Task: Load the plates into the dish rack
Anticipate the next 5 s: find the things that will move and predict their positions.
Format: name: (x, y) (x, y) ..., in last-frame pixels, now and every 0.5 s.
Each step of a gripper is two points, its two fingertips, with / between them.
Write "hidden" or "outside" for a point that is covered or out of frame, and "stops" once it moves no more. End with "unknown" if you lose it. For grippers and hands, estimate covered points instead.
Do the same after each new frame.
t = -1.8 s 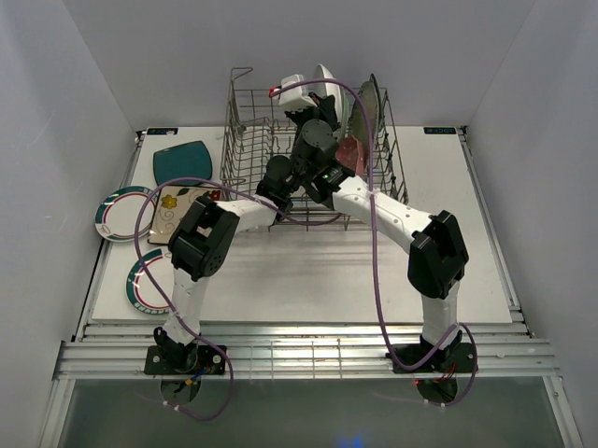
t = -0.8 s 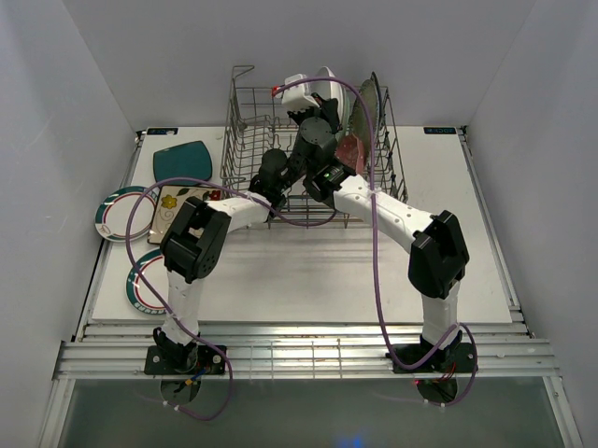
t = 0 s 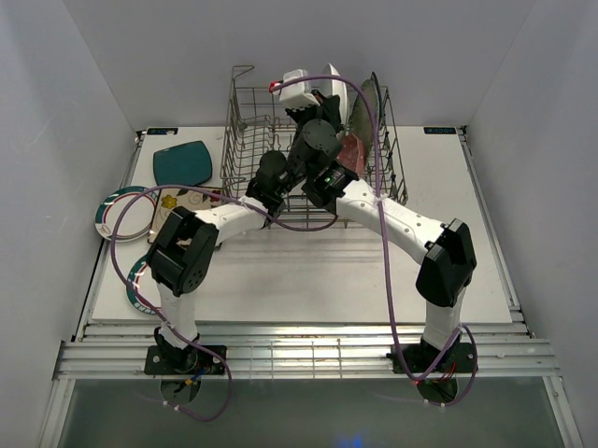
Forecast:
large white oval plate: (335, 107) (336, 118) (335, 126) (331, 133) (330, 138) (331, 142) (331, 146) stops
robot's left gripper: (339, 141)/(339, 141) (340, 155)/(340, 155) (342, 164)/(342, 164) (338, 170)/(338, 170) (337, 173)/(337, 173) (338, 176)/(338, 176) (341, 178)/(341, 178) (343, 176)/(343, 176) (340, 175)/(340, 175) stops
robot's right gripper: (333, 97)/(334, 97) (330, 106)/(331, 106) (332, 113)/(332, 112) (326, 117)/(327, 117) (324, 118)/(324, 118) (324, 119)/(324, 119) (329, 120)/(329, 120) (332, 118)/(332, 117) (324, 115)/(325, 115) stops

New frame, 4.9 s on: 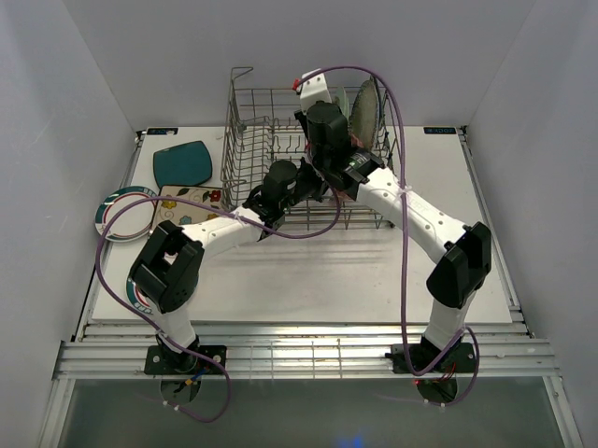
robot's left gripper: (338, 174)/(338, 174) (336, 167)/(352, 187) (333, 158)/(351, 185) (318, 139)/(340, 168) (280, 121)/(311, 151) (241, 127)/(278, 158) (237, 132)/(274, 159) (221, 138)/(260, 162) (221, 163)/(257, 178) (188, 174)/(225, 181) (151, 181)/(185, 179)
robot's right gripper: (322, 114)/(322, 114) (321, 115)/(322, 115) (342, 114)/(342, 114) (348, 117)/(349, 117) (343, 130)/(354, 127) (330, 144)/(359, 136) (332, 144)/(363, 136) (342, 138)/(377, 131) (339, 180)/(371, 167) (333, 212)/(360, 196) (328, 224)/(352, 205)

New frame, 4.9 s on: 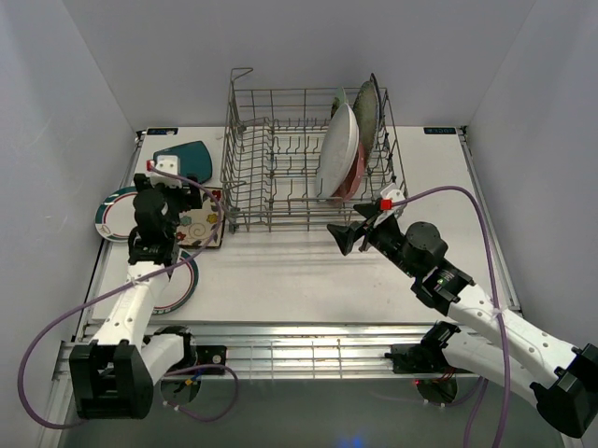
robot's left gripper: (159, 180)/(192, 181) (130, 189)/(157, 180) (117, 207)/(137, 188) (119, 226)/(134, 203) (122, 237)/(133, 214) (121, 237)/(131, 214) (109, 231)/(122, 207) (118, 253)/(127, 228) (123, 248)/(130, 225) (125, 244)/(130, 226) (126, 242)/(130, 226)

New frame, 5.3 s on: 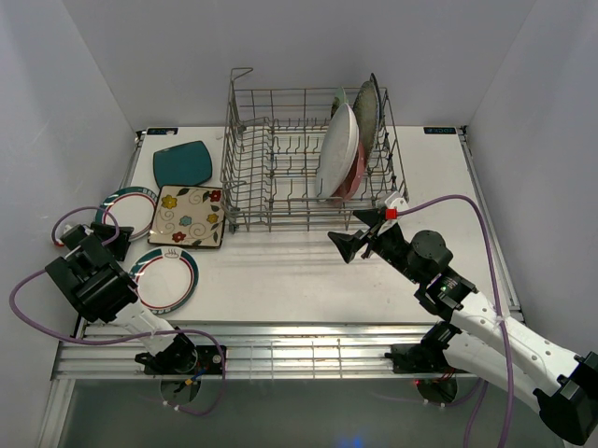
round plate with green and red rim: (127, 214) (128, 212) (130, 211) (126, 210) (122, 209) (121, 199) (129, 180) (132, 153) (149, 139) (194, 143) (215, 150)
robot's left gripper: (127, 241)/(130, 227) (128, 239)/(130, 232) (129, 236)/(130, 233) (123, 232)/(124, 230) (118, 231)/(119, 230) (113, 225)/(113, 224) (115, 208)/(115, 207) (109, 184)/(110, 183) (115, 164)/(116, 164) (152, 158)/(152, 158) (171, 151)/(171, 151)
robot's right gripper: (329, 231)/(351, 211) (328, 232)/(351, 212) (328, 232)/(350, 212) (328, 232)/(350, 212) (328, 233)/(350, 212) (327, 234)/(348, 214) (319, 231)/(339, 209) (304, 225)/(322, 202) (288, 202)/(306, 177) (276, 185)/(293, 164) (273, 162)/(289, 146)

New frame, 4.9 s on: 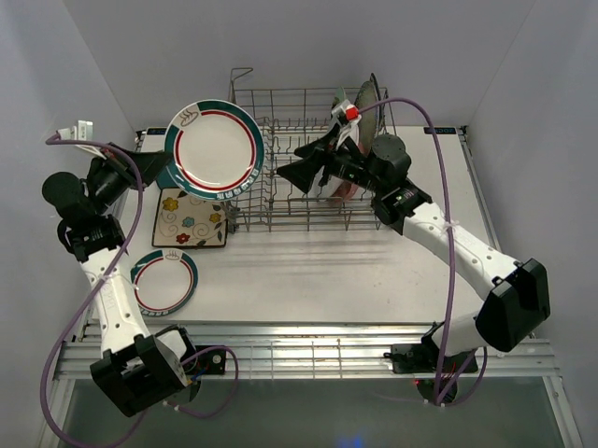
round plate with green and red rim: (214, 150) (219, 149) (225, 149) (229, 150) (239, 148) (254, 134) (270, 112) (285, 89) (297, 80) (305, 87) (315, 94)
robot's left gripper: (168, 152)/(169, 152) (175, 150)/(176, 150) (180, 149)/(181, 149) (186, 148)/(187, 148) (181, 144)/(199, 147) (171, 147)/(194, 150) (165, 149)/(190, 150) stops
robot's right gripper: (277, 168)/(293, 151) (264, 156)/(275, 144) (258, 147)/(264, 140) (262, 141)/(262, 141) (268, 145)/(268, 145) (283, 133)/(283, 133) (303, 112)/(303, 112) (316, 70)/(316, 70) (315, 84)/(315, 84) (317, 91)/(317, 91) (323, 101)/(323, 101)

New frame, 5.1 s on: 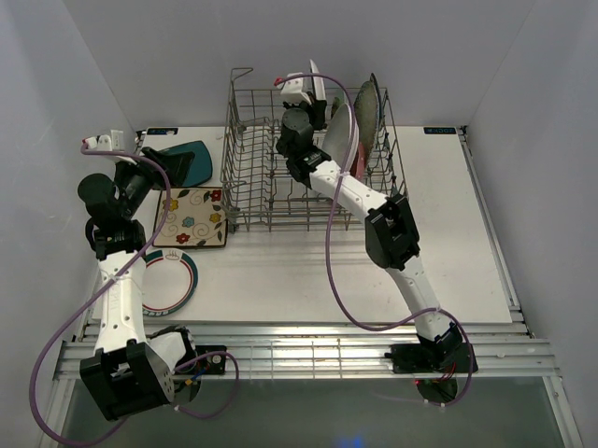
round plate with green and red rim: (317, 95) (318, 98) (318, 105) (318, 107) (319, 111) (319, 115) stops
robot's left gripper: (168, 153)/(192, 152) (171, 155)/(194, 155) (172, 156)/(194, 155) (172, 156)/(194, 156) (172, 156)/(194, 156) (172, 157)/(195, 156) (173, 157)/(195, 156) (173, 157)/(196, 157) (171, 159)/(194, 158) (162, 163)/(188, 160) (163, 174)/(189, 169)
robot's right gripper: (325, 101)/(325, 101) (329, 101)/(329, 101) (326, 111)/(326, 110) (326, 113)/(326, 113) (325, 117)/(326, 117) (325, 123)/(325, 123) (317, 125)/(328, 125) (313, 125)/(324, 125) (309, 114)/(318, 113) (303, 117)/(312, 115) (308, 161)/(320, 157)

